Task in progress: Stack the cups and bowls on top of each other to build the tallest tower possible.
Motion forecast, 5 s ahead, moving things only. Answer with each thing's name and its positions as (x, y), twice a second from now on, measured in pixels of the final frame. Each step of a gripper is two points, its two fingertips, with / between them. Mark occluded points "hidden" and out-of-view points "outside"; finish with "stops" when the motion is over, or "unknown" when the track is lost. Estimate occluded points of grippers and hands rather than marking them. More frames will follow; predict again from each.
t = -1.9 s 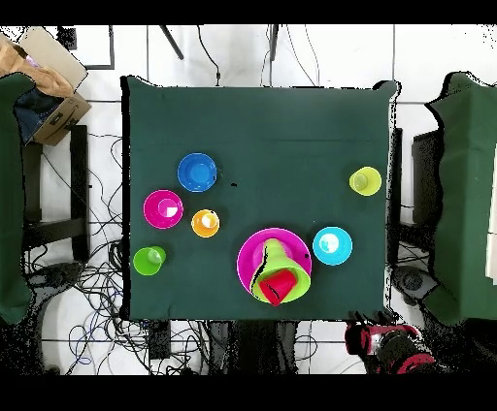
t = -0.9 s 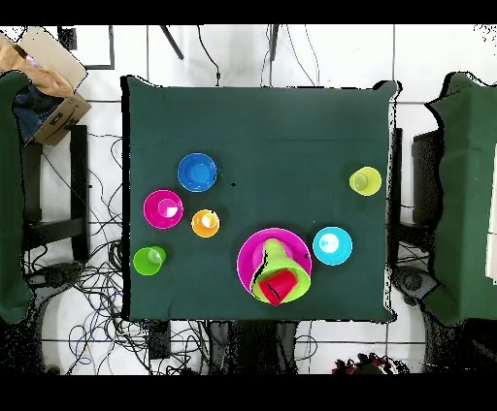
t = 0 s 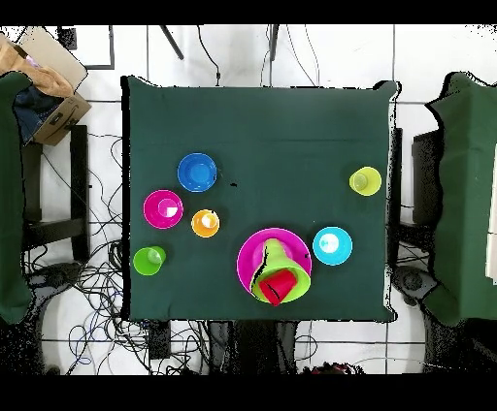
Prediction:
robot gripper: (315, 368)/(336, 364) (302, 351)/(323, 348) (297, 345)/(318, 342) (296, 343)/(317, 339) (296, 337)/(317, 333) (305, 337)/(325, 334) (307, 330)/(327, 328) (308, 321)/(328, 320) (308, 314)/(327, 312) (307, 306)/(326, 303) (307, 288)/(326, 286)

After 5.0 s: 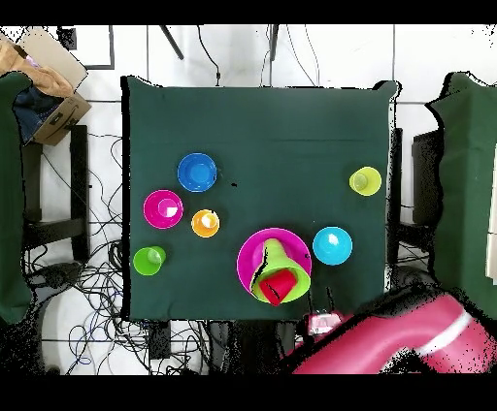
large magenta bowl: (274, 264) (252, 252) (252, 247) stops
lime green funnel: (280, 275) (251, 262) (245, 257) (248, 253) stops
red cup: (278, 287) (252, 274) hidden (245, 257) stops
robot gripper: (310, 289)/(328, 288) (280, 273)/(299, 268) (266, 272)/(286, 267) (273, 277)/(294, 271) (283, 283)/(303, 278) (283, 289)/(303, 284) (301, 302)/(322, 296) (304, 297)/(325, 291) (303, 290)/(324, 284) (303, 288)/(323, 282) (300, 290)/(320, 284)

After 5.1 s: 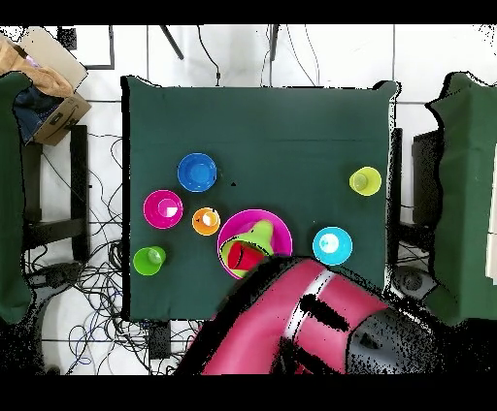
robot gripper: (299, 291)/(319, 285) (295, 306)/(315, 300) (315, 313)/(335, 306) (322, 320)/(342, 315) (332, 321)/(352, 319) (336, 312)/(356, 304) (322, 308)/(341, 302) (310, 308)/(329, 300) (306, 316)/(325, 305) (309, 318)/(325, 307) (308, 313)/(325, 301)

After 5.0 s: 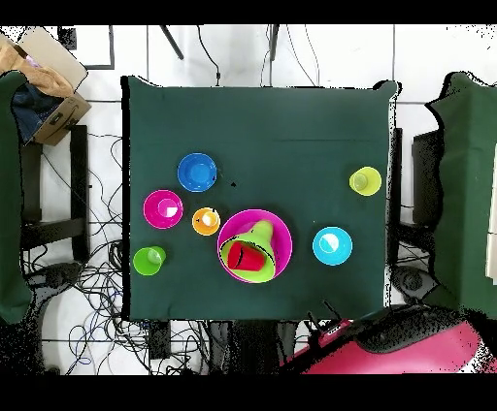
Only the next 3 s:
robot gripper: (308, 313)/(325, 301) (313, 314)/(331, 303) (306, 304)/(323, 292) (318, 306)/(335, 294) (338, 308)/(355, 296) (351, 304)/(368, 293) (369, 297)/(387, 285)

